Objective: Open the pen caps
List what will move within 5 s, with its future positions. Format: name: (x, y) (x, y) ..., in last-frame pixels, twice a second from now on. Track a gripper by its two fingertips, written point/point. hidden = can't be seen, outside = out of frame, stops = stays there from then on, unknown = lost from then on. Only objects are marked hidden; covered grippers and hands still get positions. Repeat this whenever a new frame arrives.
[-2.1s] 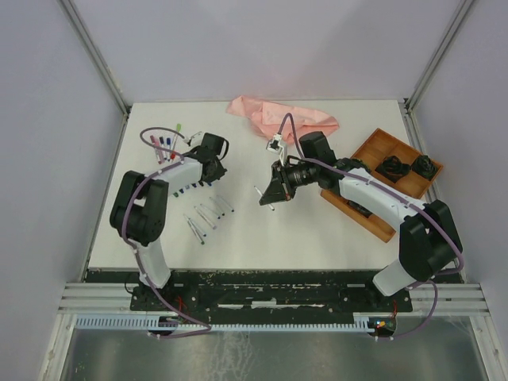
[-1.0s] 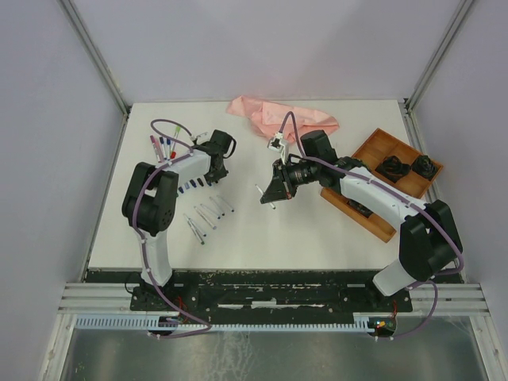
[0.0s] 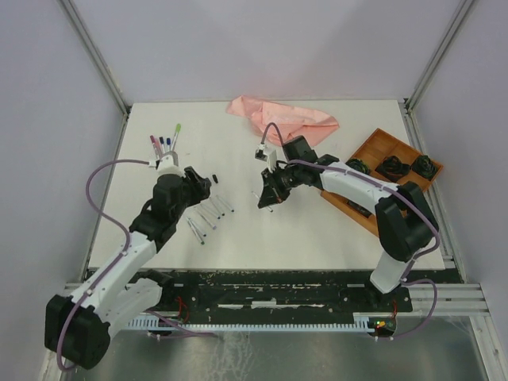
white pen with black end: (263, 202) (249, 199) (236, 197) (233, 199) stops
robot's left gripper: (196, 186)/(208, 181) (191, 194)/(204, 190) (185, 194)/(199, 190) (185, 194)/(198, 190) (185, 196)/(198, 192) (189, 197)/(203, 192) (186, 174)/(206, 167) (180, 151)/(201, 146) (161, 160)/(177, 158) (168, 168)/(177, 166) (168, 166)/(177, 164)
robot's right gripper: (260, 205)/(260, 205) (244, 201)/(244, 201) (235, 198)/(236, 198) (232, 200)/(236, 199) (232, 201)/(236, 199) (230, 191)/(234, 188) (266, 182)/(269, 178) (285, 180)/(288, 175) (285, 182)/(287, 177) stops

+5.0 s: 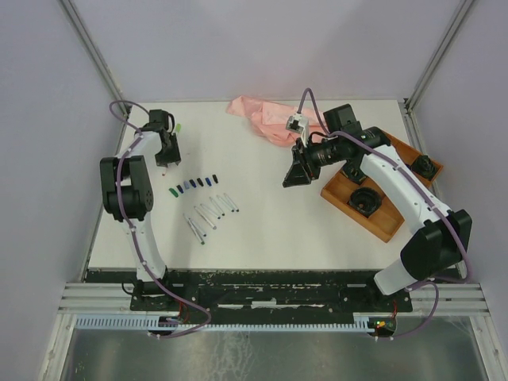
white pen with red end: (168, 164) (168, 164) (168, 164) (169, 164) (176, 163) (179, 164) (224, 173) (256, 179) hidden hidden hidden
red pen cap: hidden (174, 155) (174, 155) (174, 155) hidden hidden hidden (261, 166) hidden hidden hidden
robot's left gripper: (167, 166)/(176, 164) (162, 165)/(170, 163) (166, 166)/(172, 165) (166, 168)/(170, 167) (176, 170)/(180, 169) (178, 168)/(178, 168) (205, 139)/(205, 139) (266, 206)/(266, 206) (287, 222)/(287, 222) (289, 224)/(289, 224) (280, 215)/(285, 218)
robot's right gripper: (283, 184)/(285, 179) (284, 183)/(286, 179) (284, 183)/(286, 178) (284, 183)/(286, 178) (284, 183)/(286, 178) (285, 182)/(286, 178) (286, 187)/(287, 181) (300, 214)/(295, 196) (296, 227)/(287, 214) (291, 220)/(288, 217) (288, 216)/(288, 215)

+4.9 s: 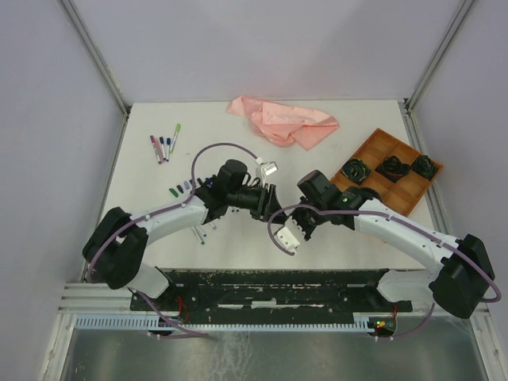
white pen with red end: hidden (283, 206) (272, 182) (268, 174) (268, 173) (269, 172) hidden hidden hidden hidden (273, 203)
red pen cap: hidden (272, 207) (276, 195) (272, 189) (271, 188) hidden hidden hidden hidden hidden (259, 202)
robot's left gripper: (284, 220)/(290, 222) (255, 202)/(262, 210) (245, 199)/(253, 208) (265, 192)/(271, 194) (272, 189)/(276, 189) (276, 189)/(277, 189) (264, 202)/(264, 202) (278, 226)/(278, 226) (280, 236)/(280, 236) (278, 236)/(279, 238) (248, 201)/(261, 212)
robot's right gripper: (290, 218)/(290, 217) (283, 208)/(283, 206) (268, 185)/(269, 184) (263, 179)/(264, 179) (263, 179)/(264, 179) (263, 179)/(265, 179) (276, 184)/(281, 172) (298, 229)/(289, 209) (292, 229)/(284, 217) (287, 223)/(287, 223) (285, 212)/(285, 212)

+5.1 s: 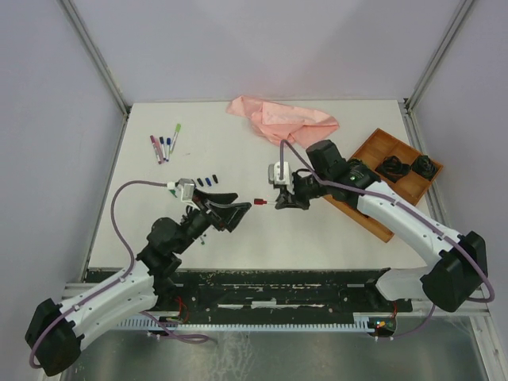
white pen with red end: (273, 203) (264, 194) (260, 194) (260, 195) (259, 197) (258, 198) (264, 199) stops
red pen cap: (259, 202) (250, 186) (246, 183) hidden hidden (214, 147) (215, 144) hidden (224, 174) stops
robot's left gripper: (237, 194)/(250, 202) (244, 188)/(249, 190) (249, 181)/(251, 182) (248, 180)/(251, 181) (248, 179)/(249, 179) (199, 123)/(200, 122) (220, 155)/(221, 154) (227, 169)/(229, 169) (223, 173)/(225, 172) stops
robot's right gripper: (276, 204)/(276, 204) (262, 196)/(262, 196) (259, 198)/(259, 198) (257, 199)/(257, 199) (257, 200)/(257, 200) (255, 205)/(255, 205) (265, 199)/(265, 199) stops

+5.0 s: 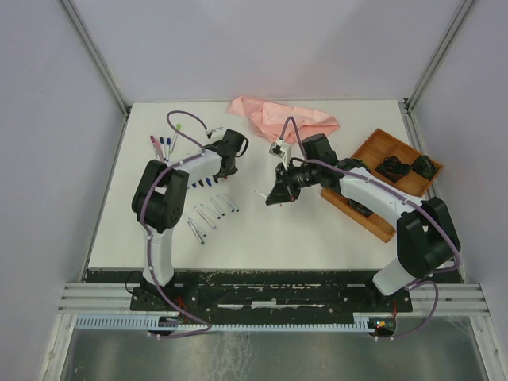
white pen with red end: (268, 198) (265, 200) (254, 198) (241, 194) (237, 198) stops
robot's left gripper: (220, 173)/(225, 172) (210, 167)/(215, 165) (193, 185)/(208, 181) (184, 190)/(199, 186) (182, 191)/(198, 187) (181, 191)/(197, 187) (181, 188)/(202, 181) (179, 159)/(193, 150) (167, 140)/(181, 131) (160, 153)/(164, 150) (156, 156)/(159, 155)
robot's right gripper: (267, 201)/(267, 201) (266, 200)/(266, 200) (253, 205)/(253, 205) (244, 197)/(245, 197) (237, 198)/(241, 196) (236, 198)/(242, 196) (239, 181)/(245, 178) (271, 175)/(274, 170) (278, 181)/(280, 176) (281, 180)/(283, 175) (282, 179)/(284, 175)

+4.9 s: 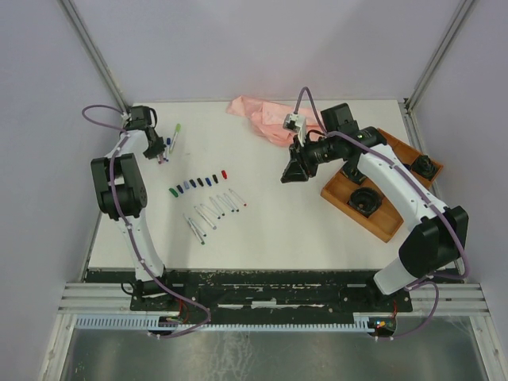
pen with magenta cap: (156, 148) (156, 148) (156, 150) (157, 157) (157, 166) (173, 158) (193, 149) (218, 151) (250, 169) (265, 175) (267, 175)
robot's left gripper: (157, 156)/(159, 154) (155, 157)/(158, 155) (157, 159)/(158, 159) (159, 167)/(160, 166) (158, 176)/(162, 174) (160, 174)/(160, 174) (161, 152)/(161, 152) (225, 166)/(225, 166) (258, 184)/(258, 184) (270, 188)/(270, 188) (271, 189)/(271, 190)
robot's right gripper: (282, 179)/(284, 175) (283, 179)/(285, 174) (283, 178)/(285, 174) (283, 178)/(285, 174) (282, 179)/(284, 175) (282, 179)/(284, 175) (282, 184)/(283, 178) (279, 179)/(280, 166) (271, 179)/(270, 165) (260, 191)/(260, 179) (260, 186)/(260, 178)

